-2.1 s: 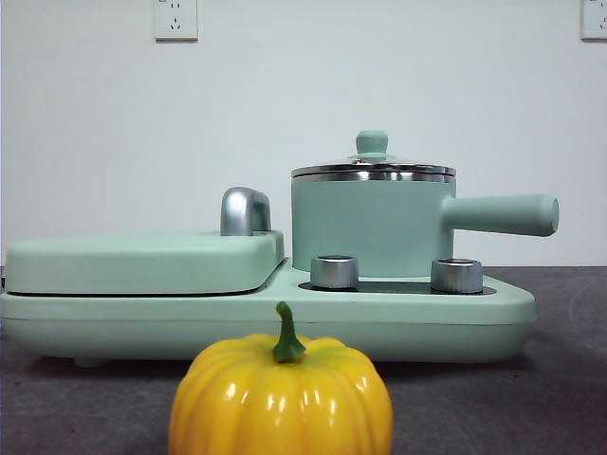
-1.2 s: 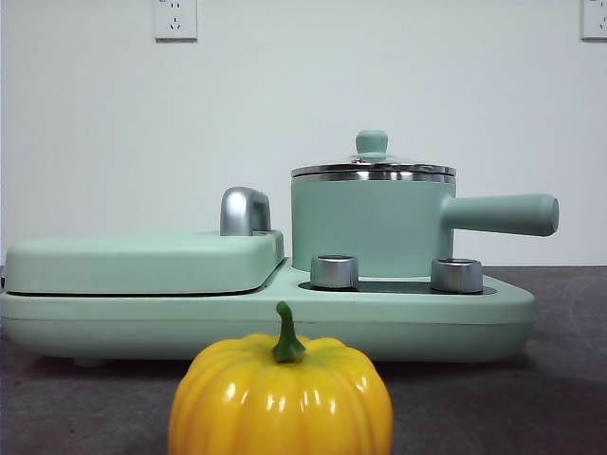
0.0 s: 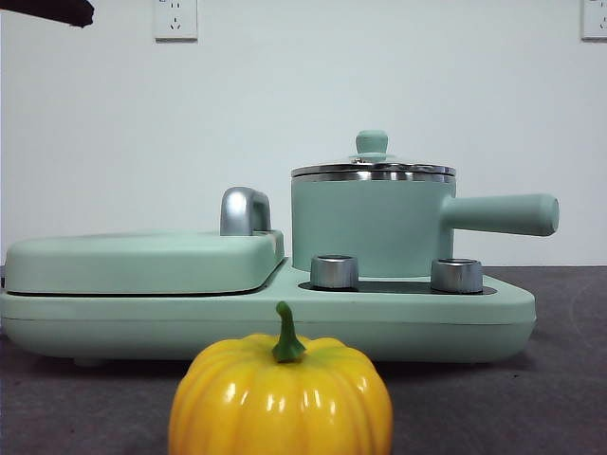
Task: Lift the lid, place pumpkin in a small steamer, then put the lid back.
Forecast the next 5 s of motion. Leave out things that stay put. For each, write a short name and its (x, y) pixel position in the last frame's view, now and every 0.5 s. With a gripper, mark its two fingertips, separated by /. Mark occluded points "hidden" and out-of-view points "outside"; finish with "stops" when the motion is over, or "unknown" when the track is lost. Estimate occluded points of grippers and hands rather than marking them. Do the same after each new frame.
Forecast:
glass lid with green knob: (373, 160) (373, 160) (373, 160) (373, 160) (373, 160) (373, 160) (373, 160) (362, 152) (286, 83) (195, 50) (109, 43)
left gripper: (89, 23)/(93, 9) (92, 35)/(108, 0) (178, 51)/(206, 0) (277, 88)/(323, 36) (325, 132)/(384, 106) (344, 155)/(405, 140) (360, 154)/(395, 149) (347, 136)/(386, 134) (273, 60)/(310, 56) (185, 26)/(223, 20) (102, 19)/(144, 15)
right gripper: outside outside outside outside outside outside outside outside (503, 0)/(561, 24) (370, 13)/(455, 85) (244, 141)/(371, 201)

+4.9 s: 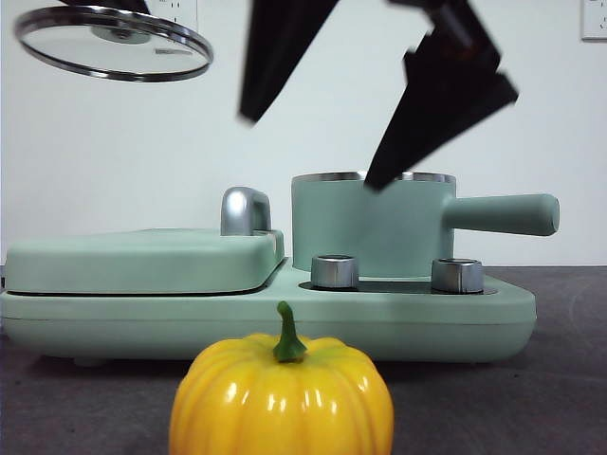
glass lid with green knob: (114, 43) (72, 42) (64, 45) (61, 46) (62, 46) (66, 43) (67, 42) (67, 42) (73, 41) (92, 45) (164, 72)
yellow toy pumpkin: (281, 408) (281, 408) (293, 406) (306, 262) (336, 104) (369, 163) (357, 193) hidden hidden hidden hidden
left gripper: (109, 19)/(150, 15) (57, 17)/(100, 12) (50, 18)/(94, 14) (47, 19)/(92, 15) (49, 18)/(93, 14) (53, 15)/(98, 10) (55, 13)/(99, 9) (55, 13)/(100, 9) (60, 11)/(105, 5) (80, 15)/(124, 10) (156, 45)/(199, 39)
right gripper: (248, 120)/(372, 188) (219, 286)/(365, 295) (200, 410)/(356, 370) (221, 284)/(361, 259) (282, 109)/(377, 118) (326, 173)/(399, 175) (320, 199)/(391, 204) (325, 223)/(396, 225) (324, 225)/(398, 227) (327, 171)/(411, 179) (358, 10)/(433, 34)

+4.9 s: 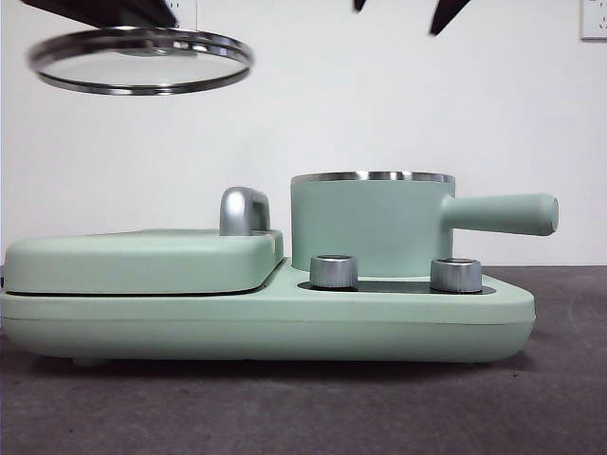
glass lid with green knob: (140, 59) (258, 120) (344, 109) (359, 142) (368, 156) (371, 155) (374, 160) stops
left gripper: (133, 30)/(176, 25) (244, 102)/(286, 94) (328, 94)/(367, 86) (346, 128)/(382, 122) (355, 146)/(390, 140) (358, 145)/(394, 140) (361, 155)/(398, 150) (352, 157)/(403, 153) (323, 123)/(386, 105) (232, 43)/(291, 0) (87, 50)/(142, 0)

